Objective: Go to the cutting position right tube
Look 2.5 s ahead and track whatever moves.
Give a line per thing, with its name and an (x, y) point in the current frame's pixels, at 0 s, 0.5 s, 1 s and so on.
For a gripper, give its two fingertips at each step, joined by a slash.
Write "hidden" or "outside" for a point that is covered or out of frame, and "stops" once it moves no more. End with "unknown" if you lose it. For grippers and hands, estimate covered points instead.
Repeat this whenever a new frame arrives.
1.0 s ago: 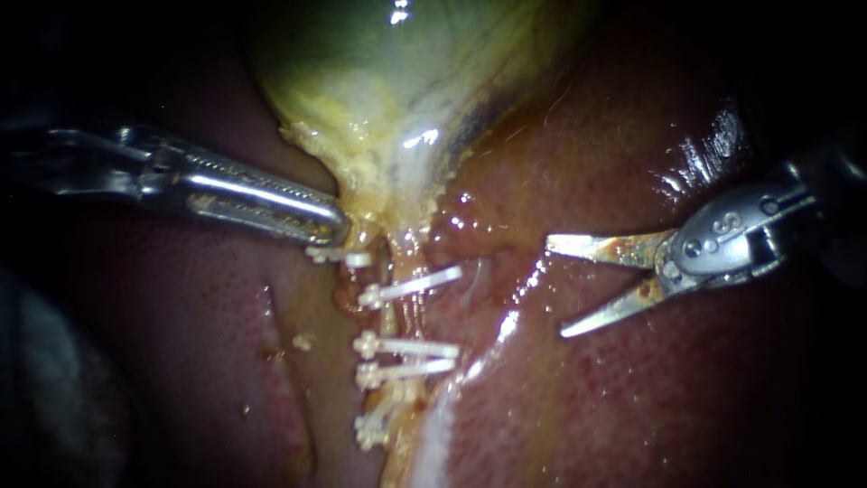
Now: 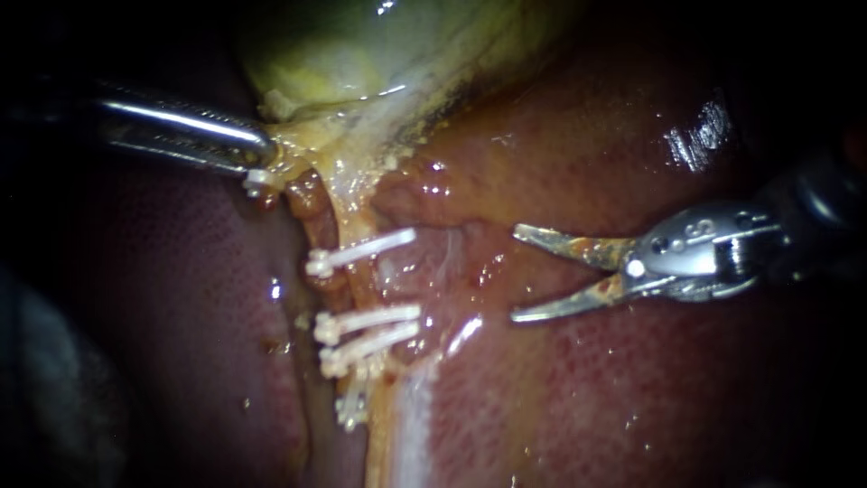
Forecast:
pale tube with white clips: (366, 289) (366, 290) (367, 291) (367, 293) (352, 294) (348, 302)
right gripper: (515, 230)/(512, 317) (449, 243)/(438, 320) (383, 255)/(363, 323) (336, 266)/(320, 333) (266, 271)/(268, 346) (248, 289)/(257, 367)

